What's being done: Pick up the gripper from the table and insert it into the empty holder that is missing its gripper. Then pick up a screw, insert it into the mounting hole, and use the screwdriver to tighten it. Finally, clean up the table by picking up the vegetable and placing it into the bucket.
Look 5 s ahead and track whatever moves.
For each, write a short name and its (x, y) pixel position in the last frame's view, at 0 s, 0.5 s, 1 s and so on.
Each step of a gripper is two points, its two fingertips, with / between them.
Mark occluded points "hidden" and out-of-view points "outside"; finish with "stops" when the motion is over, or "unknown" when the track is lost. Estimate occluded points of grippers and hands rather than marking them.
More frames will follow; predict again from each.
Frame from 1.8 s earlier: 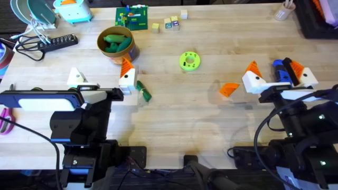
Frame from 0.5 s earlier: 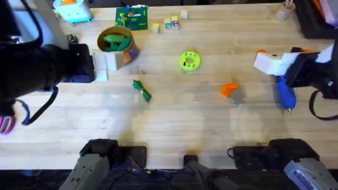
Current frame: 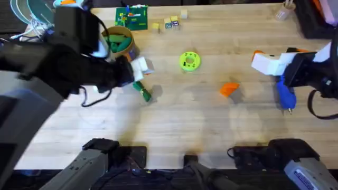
left gripper: (107, 69)/(147, 73) (107, 60)/(138, 79) (119, 43)/(166, 54) (125, 37)/(177, 46) (128, 40)/(177, 50) (133, 53)/(178, 69) (137, 66)/(179, 88) (141, 69)/(182, 96) (141, 69)/(182, 96) (141, 69)/(182, 96) (144, 71)/(183, 98)
right gripper: (256, 52)/(289, 50) (256, 52)/(288, 50) (253, 58)/(286, 55) (252, 60)/(285, 58) (252, 60)/(285, 58) (252, 60)/(285, 58) (252, 60)/(285, 58) (252, 60)/(285, 58) (252, 60)/(285, 58) (249, 61)/(281, 59) (229, 87)/(256, 76)

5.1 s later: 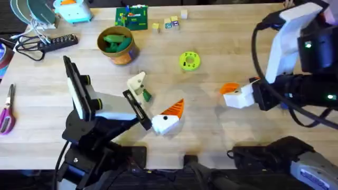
orange gripper finger piece: (229, 89) (229, 89) (229, 89) (222, 63) (191, 67) (168, 82) (160, 85) (158, 83) (155, 82) (151, 82) (147, 81)
right gripper: (224, 93)/(250, 80) (222, 93)/(240, 81) (225, 91)/(235, 84) (221, 67)/(226, 62) (192, 68)/(194, 70) (169, 79)/(170, 84) (161, 82)/(163, 87) (159, 79)/(161, 85) (155, 78)/(157, 83) (149, 78)/(152, 83) (145, 77)/(147, 82)

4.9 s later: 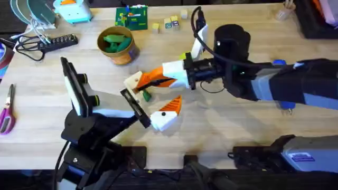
orange gripper finger piece: (147, 81) (146, 80) (145, 80) (147, 81) (151, 84) (155, 86) (156, 87) stops
left gripper: (140, 71)/(181, 95) (140, 71)/(180, 94) (139, 70)/(180, 94) (142, 72)/(182, 98) (146, 74)/(184, 103) (151, 77)/(186, 108) (158, 80)/(187, 111) (165, 84)/(188, 112) (173, 87)/(188, 114) stops
right gripper: (145, 77)/(147, 82) (144, 76)/(146, 81) (143, 75)/(146, 81) (145, 75)/(148, 81) (145, 73)/(149, 80) (145, 71)/(150, 79) (154, 70)/(161, 73) (165, 69)/(174, 67) (176, 69)/(188, 60) (179, 68)/(190, 60) (180, 67)/(189, 61)

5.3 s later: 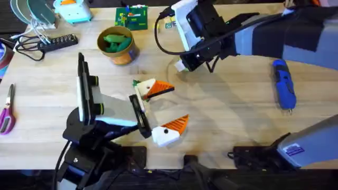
right gripper: (181, 67)/(189, 61) (183, 65)/(186, 62) (183, 65)/(186, 62) (187, 43)/(190, 40) (165, 61)/(169, 58) (144, 78)/(147, 75) (146, 88)/(150, 84) (146, 88)/(150, 84) (144, 91)/(152, 83) (139, 88)/(149, 74) (185, 79)/(195, 65)

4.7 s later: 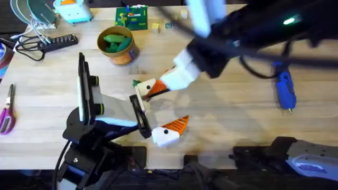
orange gripper finger piece: (158, 89) (158, 89) (160, 92) (164, 98) (166, 102) stops
small black screw: (148, 87) (148, 87) (150, 91) (153, 98) (154, 102) stops
left gripper: (175, 88)/(189, 115) (175, 88)/(189, 115) (177, 91)/(187, 111) (179, 96)/(184, 105) (181, 100)/(182, 101) stops
right gripper: (160, 81)/(172, 68) (202, 78)/(210, 64) (217, 80)/(222, 63) (214, 87)/(216, 64) (222, 86)/(226, 64) (246, 76)/(260, 63) (266, 69)/(287, 63) (266, 77)/(291, 69) (265, 79)/(294, 73) (270, 76)/(292, 73) (276, 71)/(293, 70)

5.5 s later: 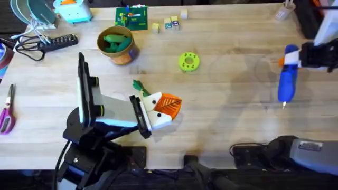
blue electric screwdriver: (288, 75) (257, 57) (226, 38) (177, 42) (163, 46) (158, 50) (155, 52) (155, 52) (159, 44) (179, 28) (222, 31)
right gripper: (280, 63)/(298, 61) (253, 43)/(270, 36) (226, 22)/(241, 11) (168, 46)/(184, 27) (151, 56)/(166, 34) (146, 59)/(161, 38) (143, 62)/(158, 41) (143, 60)/(158, 39) (148, 49)/(165, 28) (169, 30)/(189, 10) (212, 27)/(226, 17)

